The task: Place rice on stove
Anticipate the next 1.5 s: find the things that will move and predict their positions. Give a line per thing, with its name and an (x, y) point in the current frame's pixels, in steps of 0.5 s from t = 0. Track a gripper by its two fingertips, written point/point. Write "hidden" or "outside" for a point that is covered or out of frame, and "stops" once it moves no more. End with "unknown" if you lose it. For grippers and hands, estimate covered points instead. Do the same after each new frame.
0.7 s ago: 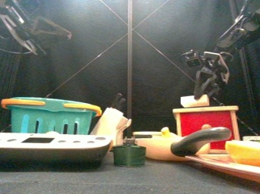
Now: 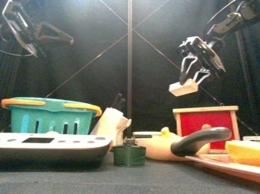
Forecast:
small wooden block: (184, 87) (160, 90) (130, 99) (104, 114)
left gripper: (73, 40)/(71, 42) (66, 60)/(65, 62) (65, 61)/(63, 63) (63, 63)/(62, 65)
right gripper: (182, 84)/(193, 86) (156, 86)/(172, 88) (121, 97)/(142, 99) (93, 112)/(116, 117)

